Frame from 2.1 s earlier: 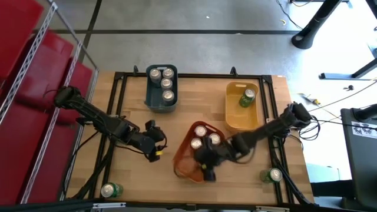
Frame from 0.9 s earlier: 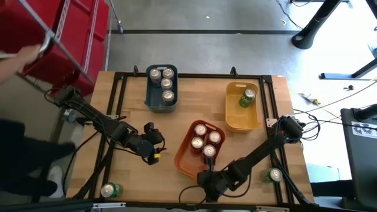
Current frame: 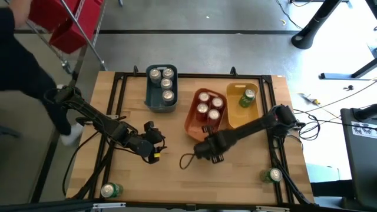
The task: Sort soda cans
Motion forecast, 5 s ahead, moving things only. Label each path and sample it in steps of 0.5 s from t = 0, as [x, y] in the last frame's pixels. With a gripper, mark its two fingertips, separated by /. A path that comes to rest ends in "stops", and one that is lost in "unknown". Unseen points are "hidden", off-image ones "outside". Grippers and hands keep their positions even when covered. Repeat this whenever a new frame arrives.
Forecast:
red plastic bin: [206, 115] [201, 102] [200, 97] [198, 91] stops
red soda can: [203, 100] [194, 91] [194, 85] [193, 79] [196, 77] stops
red soda can: [216, 106] [207, 92] [206, 86] [205, 80] [207, 79] stops
red soda can: [201, 111] [197, 101] [196, 95] [195, 88] stops
red soda can: [213, 118] [210, 102] [208, 97] [207, 91] stops
wire cart with red bins: [68, 3] [74, 0] [83, 0] [92, 0] [97, 0] hidden hidden hidden hidden hidden hidden
robot's right gripper: [209, 141]/[209, 141] [216, 123]/[216, 123] [210, 110]/[210, 110] [211, 113]/[210, 113] [209, 113]/[208, 112] [211, 116]/[210, 109] [217, 138]/[217, 130] [245, 157]/[246, 148] [250, 162]/[251, 152] [264, 178]/[264, 160] [265, 186]/[265, 168]

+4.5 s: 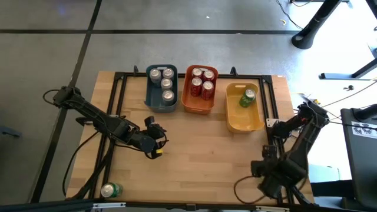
robot's right gripper: [264, 178]/[264, 160] [265, 186]/[265, 168] [273, 184]/[274, 167] [276, 185]/[276, 168] [273, 187]/[273, 171] [272, 187]/[272, 172] [259, 181]/[262, 168] [241, 152]/[244, 140] [236, 116]/[241, 105] [238, 99]/[244, 89] [234, 101]/[237, 90]

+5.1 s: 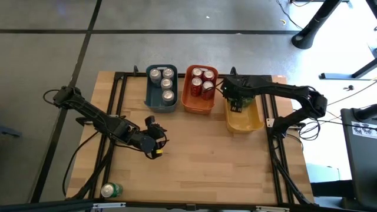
robot's left gripper: [167, 131]/[169, 140] [167, 131]/[169, 140] [167, 131]/[169, 140] [167, 131]/[169, 140] [168, 129]/[169, 138] [162, 124]/[164, 140] [135, 121]/[139, 137] [124, 125]/[125, 141] [118, 123]/[119, 138] stops
robot's right gripper: [234, 101]/[236, 91] [234, 102]/[237, 92] [232, 102]/[235, 89] [236, 98]/[241, 85] [216, 112]/[221, 98] [203, 147]/[205, 132] stops

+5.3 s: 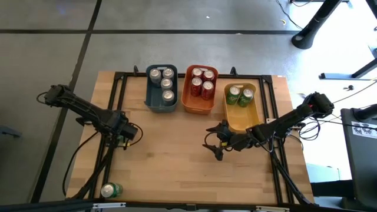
yellow plastic bin: [243, 108] [243, 108] [243, 108] [243, 108] [242, 108] [241, 108] [240, 110] [233, 119] [226, 127] [226, 128] [227, 130]
green soda can: [246, 98] [246, 98] [246, 98] [246, 98] [246, 98] [246, 98] [245, 100] [242, 111] [234, 119] stops
green soda can: [233, 95] [233, 95] [233, 95] [233, 95] [233, 95] [233, 95] [232, 98] [229, 106] [221, 114] stops
green soda can: [120, 135] hidden [157, 141] [175, 141] [182, 136] [186, 133] [188, 133] [193, 130] [196, 128] [200, 126] [211, 124]
robot's left gripper: [119, 124]/[115, 138] [128, 128]/[126, 139] [149, 131]/[149, 142] [171, 134]/[172, 146] [177, 126]/[179, 138] [182, 124]/[183, 137] [183, 123]/[184, 136] [188, 121]/[189, 134] [191, 120]/[192, 133] [194, 117]/[195, 130] [205, 114]/[206, 126]
robot's right gripper: [202, 145]/[206, 131] [202, 144]/[206, 130] [202, 147]/[206, 133] [204, 150]/[207, 137] [227, 130]/[234, 117] [234, 133]/[241, 122] [232, 134]/[234, 130] [218, 141]/[218, 141] [211, 150]/[211, 149] [218, 154]/[219, 148] [229, 127]/[229, 125]

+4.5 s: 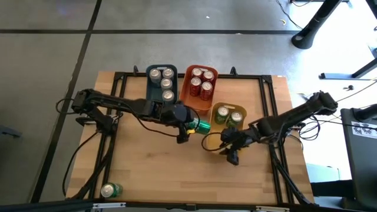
green soda can: [200, 126] [211, 124] [216, 123] [218, 124] [221, 126] stops
robot's left gripper: [194, 117]/[195, 130] [205, 114]/[206, 126] [214, 114]/[214, 126] [221, 115]/[221, 127] [224, 117]/[224, 130] [223, 120]/[224, 131] [223, 120]/[224, 133] [221, 118]/[220, 132] [191, 118]/[191, 135] [155, 141]/[157, 158] [126, 171]/[129, 189]
robot's right gripper: [218, 154]/[219, 148] [229, 127]/[229, 125] [222, 128]/[222, 128] [224, 130]/[224, 130] [234, 123]/[234, 123] [233, 124]/[233, 123] stops

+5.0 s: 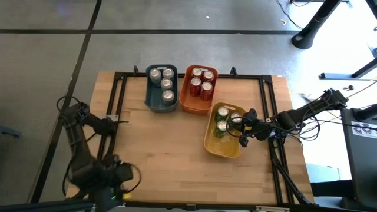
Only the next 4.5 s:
green soda can: hidden hidden hidden [111, 190] [127, 185] [157, 169] [196, 141] [216, 137] stops
robot's left gripper: [126, 171]/[129, 189] [110, 182]/[112, 199] [108, 183]/[109, 199] [111, 183]/[113, 199] [117, 182]/[120, 195] [153, 164]/[154, 177] [195, 130]/[195, 143] [215, 128]/[215, 141] [218, 132]/[217, 144] [215, 131]/[215, 143]
robot's right gripper: [231, 126]/[231, 126] [231, 126]/[231, 126] [231, 125]/[231, 125] [231, 125]/[231, 125] [231, 128]/[231, 128] [232, 135]/[232, 135] [227, 132]/[227, 132] [229, 118]/[229, 118] [227, 120]/[228, 120] [226, 121]/[226, 121]

